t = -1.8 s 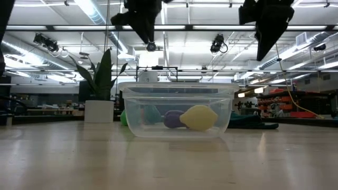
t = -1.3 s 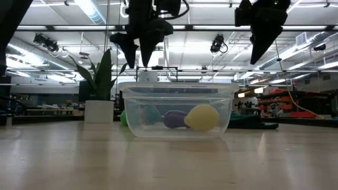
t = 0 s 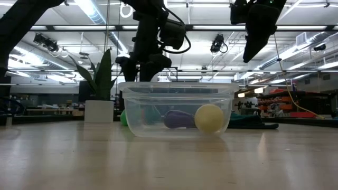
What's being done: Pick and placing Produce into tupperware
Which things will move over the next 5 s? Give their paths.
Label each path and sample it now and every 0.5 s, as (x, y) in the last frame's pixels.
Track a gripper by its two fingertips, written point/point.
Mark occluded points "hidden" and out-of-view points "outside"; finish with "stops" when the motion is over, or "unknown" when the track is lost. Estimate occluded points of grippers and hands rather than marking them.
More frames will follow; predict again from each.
robot's left gripper: (129, 90)/(140, 92) (128, 93)/(141, 94) (128, 94)/(141, 96) (111, 104)/(122, 108) (121, 110)/(134, 113) (125, 110)/(139, 113) (127, 110)/(140, 113) (126, 110)/(141, 114) (128, 111)/(143, 114) (127, 112)/(143, 114) (128, 112)/(138, 114)

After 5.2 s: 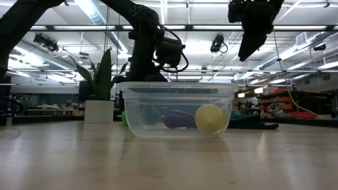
light green pear: (129, 116) (126, 111) (137, 86) (165, 69) (155, 91) (155, 105) (154, 108) (153, 113) stops
robot's left gripper: (129, 112)/(137, 114) (122, 107)/(128, 110) (135, 80)/(143, 78) (159, 63)/(167, 58) (152, 84)/(161, 81) (151, 94)/(159, 93) (150, 94)/(160, 93) (150, 92)/(160, 91) (153, 65)/(164, 61) (153, 67)/(164, 62) (155, 72)/(167, 68)

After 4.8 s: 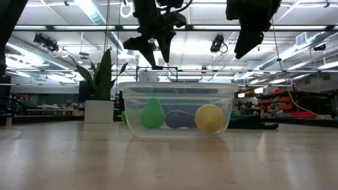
dark green pepper: hidden hidden hidden hidden hidden hidden hidden hidden (157, 115) (157, 113) (162, 101)
robot's left gripper: (155, 68)/(166, 63) (154, 85)/(168, 82) (145, 94)/(162, 92) (144, 100)/(163, 97) (141, 107)/(159, 106) (144, 109)/(162, 108) (147, 109)/(165, 108) (148, 109)/(166, 108) (150, 115)/(169, 113) (156, 115)/(172, 113) (159, 115)/(170, 113)

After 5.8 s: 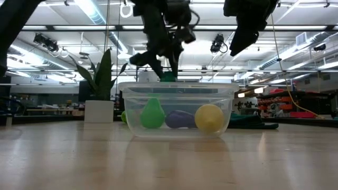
dark green pepper: (168, 82) (171, 70) (164, 72) (156, 81) (153, 93) (150, 105) (147, 114) stops
robot's left gripper: (164, 82)/(175, 77) (165, 70)/(178, 63) (160, 66)/(175, 60) (151, 78)/(167, 74) (150, 90)/(165, 87) (146, 98)/(161, 97) (143, 104)/(161, 103) (148, 79)/(169, 73) (135, 31)/(150, 23) (114, 33)/(128, 30) (121, 47)/(131, 44)
robot's right gripper: (231, 51)/(231, 55) (231, 50)/(231, 55) (232, 51)/(232, 56) (232, 51)/(233, 56) (232, 51)/(233, 56) (232, 52)/(233, 56) (233, 52)/(233, 56) (233, 52)/(233, 56) (230, 50)/(231, 55) (213, 59)/(215, 64) (206, 61)/(208, 67)

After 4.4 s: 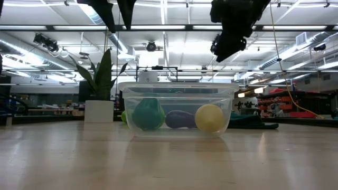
robot's left gripper: (114, 33)/(128, 30) (116, 37)/(127, 34) (131, 72)/(140, 70) (137, 89)/(148, 85) (136, 102)/(146, 101) (139, 105)/(148, 105) (142, 104)/(150, 104) (145, 103)/(153, 104) (143, 104)/(150, 104) (147, 105)/(152, 106) (139, 108)/(143, 108)
robot's right gripper: (216, 55)/(217, 60) (206, 63)/(208, 68) (206, 60)/(208, 66) stops

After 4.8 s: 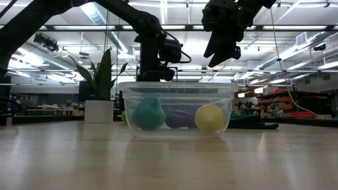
red tomato: hidden hidden hidden hidden hidden hidden (146, 84) (168, 52) (184, 40) (186, 61) (181, 79)
robot's left gripper: (146, 105)/(150, 106) (139, 111)/(143, 110) (140, 121)/(142, 121) (142, 121)/(144, 121) (136, 120)/(138, 120) (123, 116)/(125, 116) (150, 90)/(155, 86) (169, 55)/(178, 44) (183, 48)/(198, 33) (180, 78)/(198, 67) (175, 93)/(194, 83)
robot's right gripper: (205, 57)/(209, 65) (205, 57)/(208, 65) (205, 57)/(208, 65) (204, 57)/(208, 64) (204, 57)/(208, 64) (207, 59)/(210, 66) (232, 47)/(234, 53) (253, 33)/(255, 40) (263, 20)/(261, 30) (267, 14)/(265, 25) (267, 15)/(264, 26)

